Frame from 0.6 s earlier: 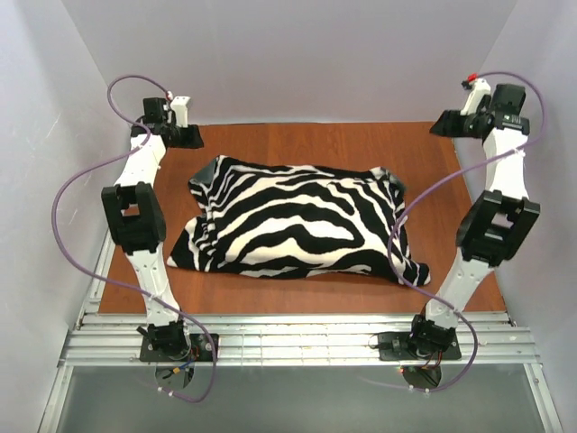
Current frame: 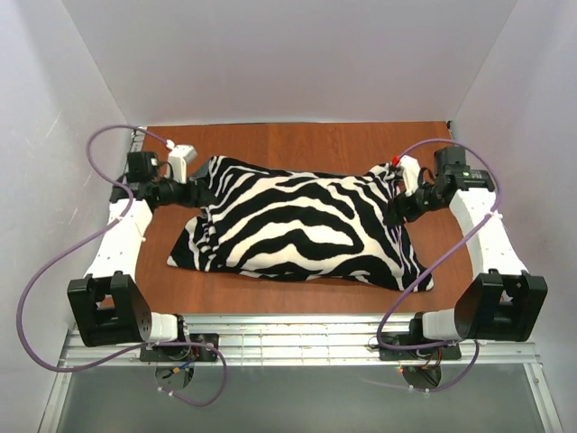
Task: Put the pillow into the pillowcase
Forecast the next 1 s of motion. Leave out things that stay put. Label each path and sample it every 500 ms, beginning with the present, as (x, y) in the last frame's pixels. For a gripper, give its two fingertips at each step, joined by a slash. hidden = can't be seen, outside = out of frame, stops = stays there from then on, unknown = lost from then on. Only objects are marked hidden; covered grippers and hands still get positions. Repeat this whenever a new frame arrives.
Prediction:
left gripper: (215, 199)/(206, 185) (223, 181)/(217, 166) (189, 143)/(184, 126)
right gripper: (389, 226)/(387, 212) (379, 226)/(375, 210) (379, 201)/(375, 186)

